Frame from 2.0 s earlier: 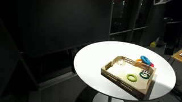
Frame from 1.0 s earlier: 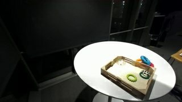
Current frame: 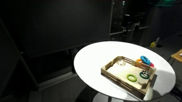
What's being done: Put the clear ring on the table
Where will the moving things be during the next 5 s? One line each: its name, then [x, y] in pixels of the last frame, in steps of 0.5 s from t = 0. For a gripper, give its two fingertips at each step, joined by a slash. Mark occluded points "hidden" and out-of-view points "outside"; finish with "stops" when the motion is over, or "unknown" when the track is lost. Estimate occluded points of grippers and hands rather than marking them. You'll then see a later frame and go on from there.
gripper: [135, 33]/[126, 35] [131, 40]/[122, 43] [130, 44]/[122, 47] [130, 45]/[122, 48] [130, 48]/[122, 51] [125, 54]/[118, 57] [123, 57]/[117, 61] [122, 59]/[116, 63] [123, 60]/[116, 64] [122, 61]/[116, 65] [121, 64]/[117, 66]

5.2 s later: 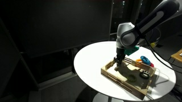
clear ring: [121, 63] [121, 61] [121, 57] [125, 55] [130, 52] [134, 55] [135, 57] [136, 59] stops
gripper: [120, 64]/[118, 66] [119, 62]/[117, 63] [119, 58]/[117, 59] [122, 54]/[120, 55] [128, 53]/[126, 54] [132, 56]/[130, 56] [134, 59]/[132, 60] [136, 59]/[132, 61] [138, 58]/[130, 61] [136, 54]/[129, 57] [137, 51]/[129, 54]

